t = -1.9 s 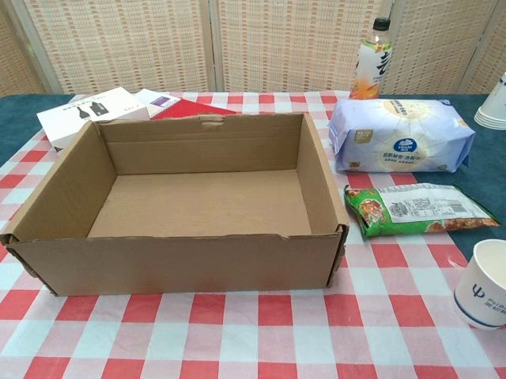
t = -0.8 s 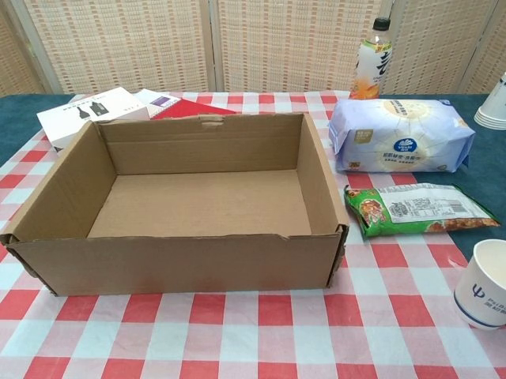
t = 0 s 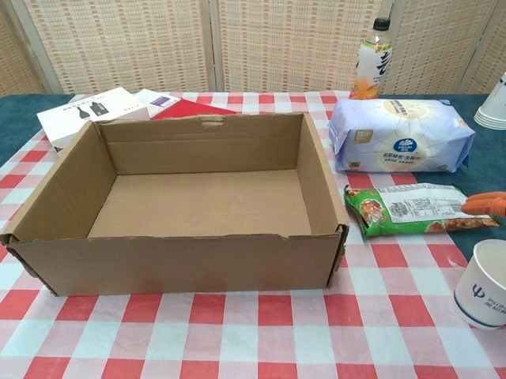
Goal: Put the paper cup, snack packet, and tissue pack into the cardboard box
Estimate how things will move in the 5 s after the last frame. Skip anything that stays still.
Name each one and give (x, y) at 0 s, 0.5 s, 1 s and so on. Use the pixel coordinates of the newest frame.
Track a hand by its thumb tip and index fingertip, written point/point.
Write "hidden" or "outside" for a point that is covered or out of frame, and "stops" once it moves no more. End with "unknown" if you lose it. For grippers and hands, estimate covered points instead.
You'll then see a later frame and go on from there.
white paper cup: (487, 284) (487, 284) (487, 284) (489, 285) (485, 276) (503, 212) (440, 67) (278, 91) (213, 172) (244, 217) (273, 204)
robot hand with orange fingertips: (504, 281)/(463, 208) (504, 294)/(437, 215) (504, 316)/(446, 251) (502, 325)/(468, 271) (496, 311)/(468, 261) (504, 240)/(500, 188) (442, 102)/(419, 50) (272, 123)/(251, 78) (206, 157)/(164, 85) (299, 125)/(248, 34) (459, 132)/(404, 69)

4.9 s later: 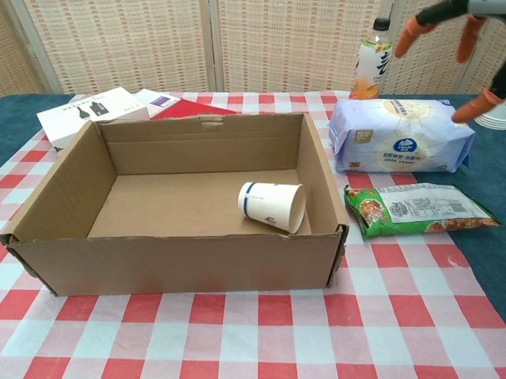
white paper cup: (273, 205) (274, 201) (274, 199) (274, 199) (273, 202) (269, 209) (249, 224) (236, 231) (236, 231) (238, 230) (243, 230)
green snack packet: (418, 209) (418, 209) (418, 209) (418, 209) (423, 211) (431, 210) (435, 178) (376, 102) (250, 81) (180, 170) (181, 211)
robot hand with orange fingertips: (454, 119)/(397, 54) (478, 182)/(434, 129) (469, 222)/(423, 164) (452, 232)/(404, 171) (445, 234)/(408, 186) (438, 230)/(423, 199) (437, 194)/(451, 170) (381, 121)/(401, 89) (260, 88)/(263, 48) (210, 127)/(177, 68) (315, 107)/(267, 24)

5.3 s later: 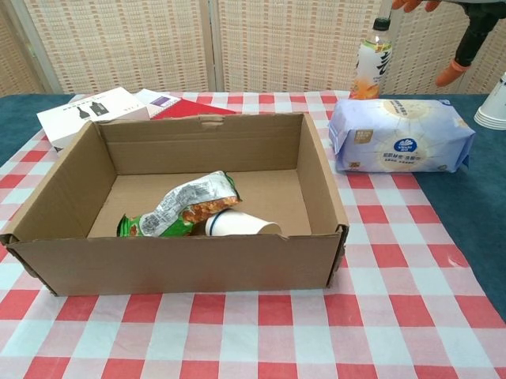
white paper cup: (243, 230) (243, 230) (243, 230) (243, 230) (243, 230) (243, 230) (243, 230) (243, 230) (243, 230) (249, 229) (260, 229)
lavender tissue pack: (401, 136) (401, 136) (401, 136) (401, 136) (405, 139) (417, 113) (349, 42) (232, 41) (184, 91) (188, 129) (199, 157)
robot hand with orange fingertips: (438, 84)/(394, 7) (453, 122)/(416, 57) (423, 141)/(387, 81) (408, 156)/(364, 96) (399, 154)/(378, 109) (409, 129)/(390, 81) (344, 63)/(321, 0) (234, 62)/(201, 5) (190, 122)/(148, 34) (189, 130)/(145, 41) (245, 91)/(199, 0)

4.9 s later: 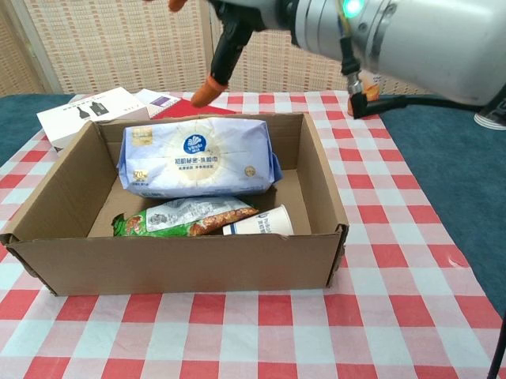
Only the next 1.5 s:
robot hand with orange fingertips: (194, 103)/(144, 0) (450, 42)/(419, 0) outside outside

